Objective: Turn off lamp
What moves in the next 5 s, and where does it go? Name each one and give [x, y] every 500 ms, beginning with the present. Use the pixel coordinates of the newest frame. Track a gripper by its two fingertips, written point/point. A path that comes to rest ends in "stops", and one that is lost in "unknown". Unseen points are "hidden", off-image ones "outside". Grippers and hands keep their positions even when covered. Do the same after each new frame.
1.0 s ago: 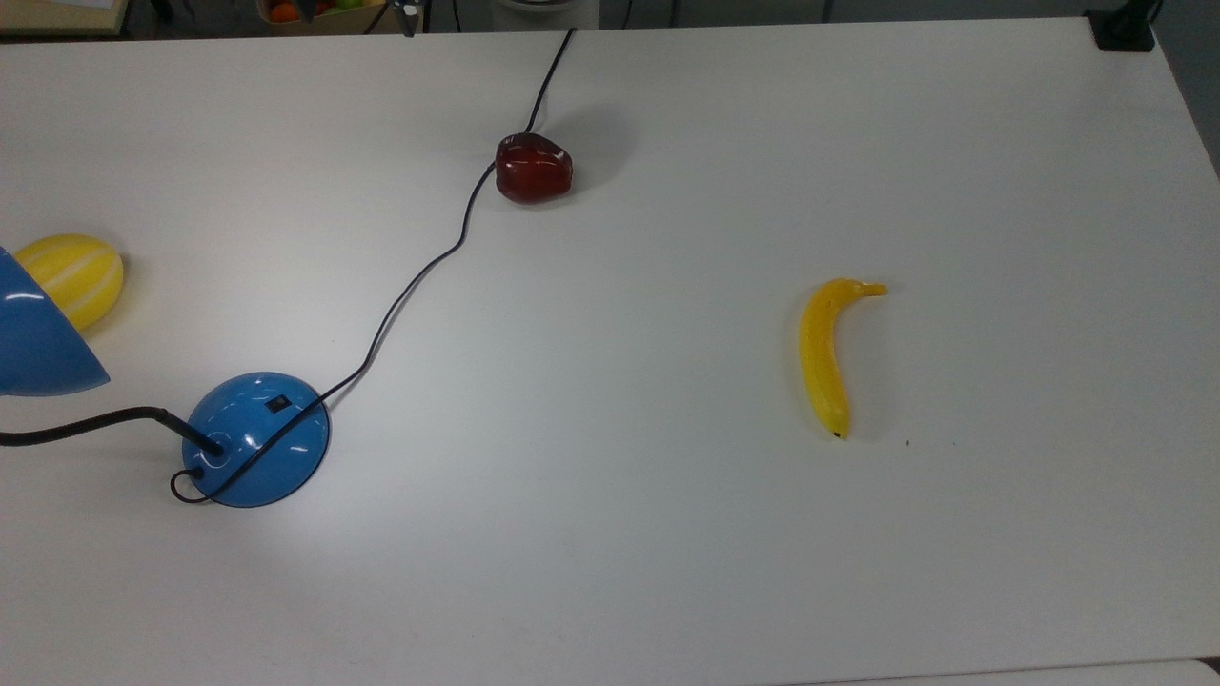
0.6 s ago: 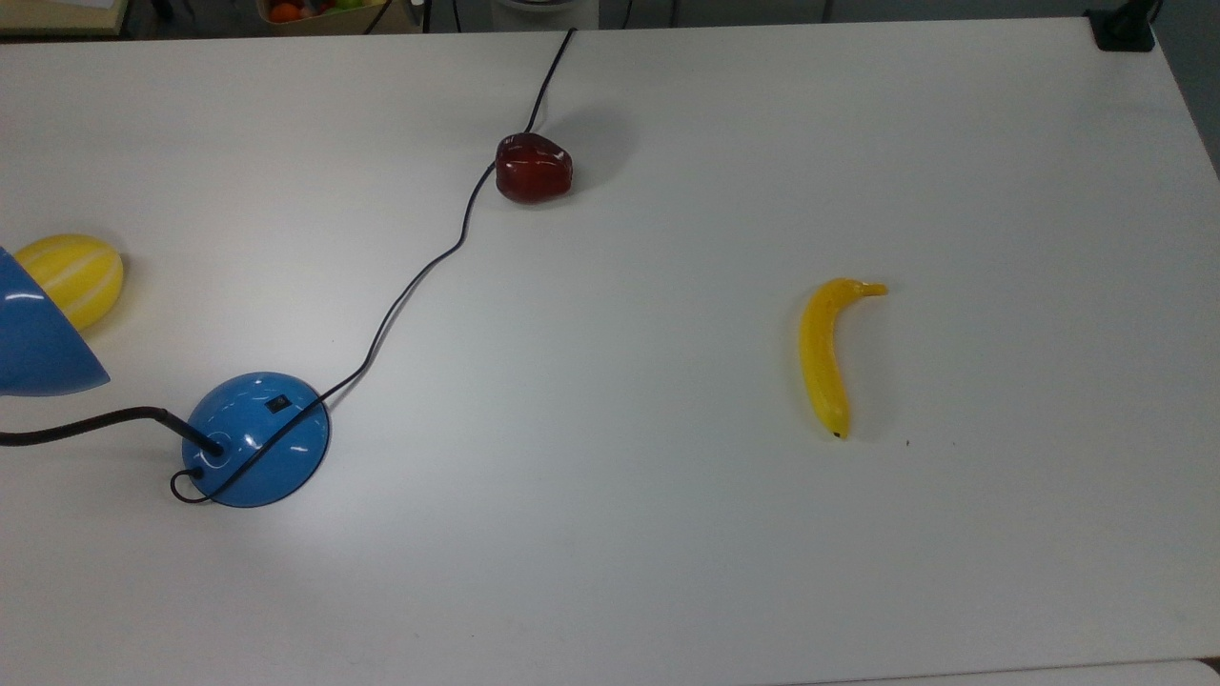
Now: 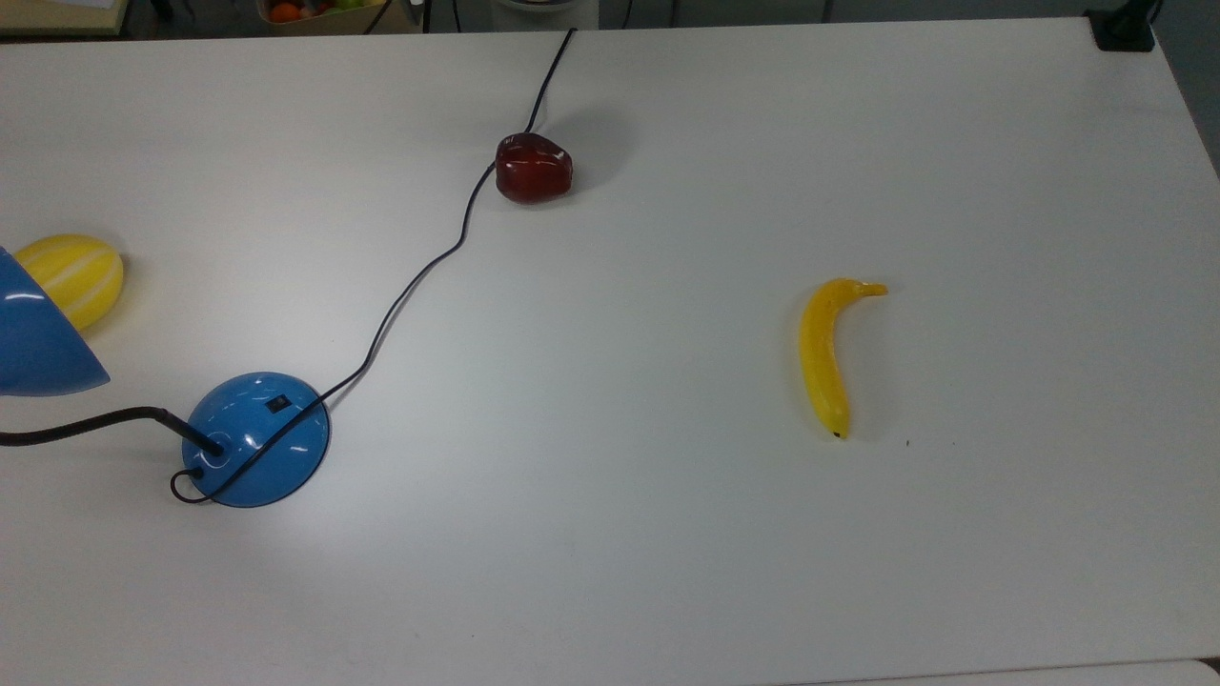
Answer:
black robot gripper: outside [355, 25]/[393, 29] [344, 39]/[352, 40] [344, 54]/[352, 54] [340, 65]/[348, 65] [301, 87]/[309, 87] [243, 158]/[251, 158] [214, 258]/[222, 258] [217, 344]/[225, 342] [262, 379]/[270, 377] [272, 395]/[280, 393]

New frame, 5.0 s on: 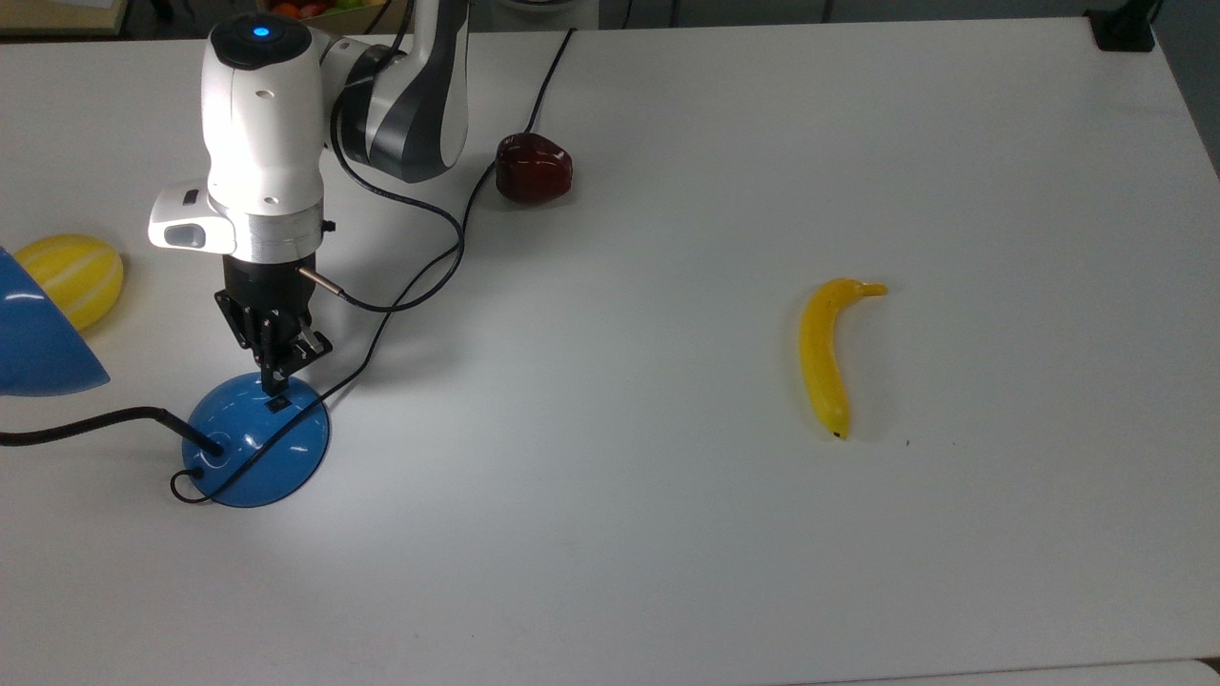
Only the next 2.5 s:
black robot gripper: [273, 396]/[280, 394] [286, 404]/[293, 402] [299, 406]/[306, 404] [304, 357]/[311, 356] [366, 175]/[380, 175] [385, 53]/[431, 55]

